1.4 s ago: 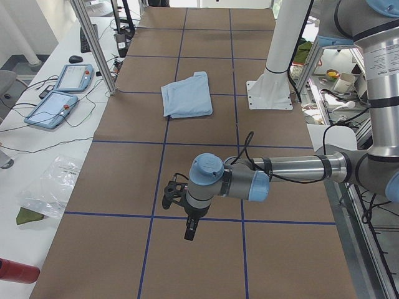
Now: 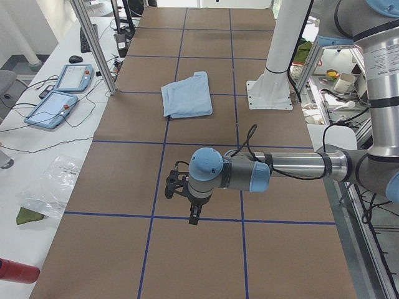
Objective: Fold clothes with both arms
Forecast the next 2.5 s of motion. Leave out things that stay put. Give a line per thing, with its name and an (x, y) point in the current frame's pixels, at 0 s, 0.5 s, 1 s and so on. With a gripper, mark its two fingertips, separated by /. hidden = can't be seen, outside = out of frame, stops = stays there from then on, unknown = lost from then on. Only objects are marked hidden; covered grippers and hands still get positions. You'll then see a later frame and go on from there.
robot's left gripper: (194, 219)/(198, 196) (195, 220)/(199, 197) (196, 223)/(201, 199) (197, 225)/(201, 201) stops

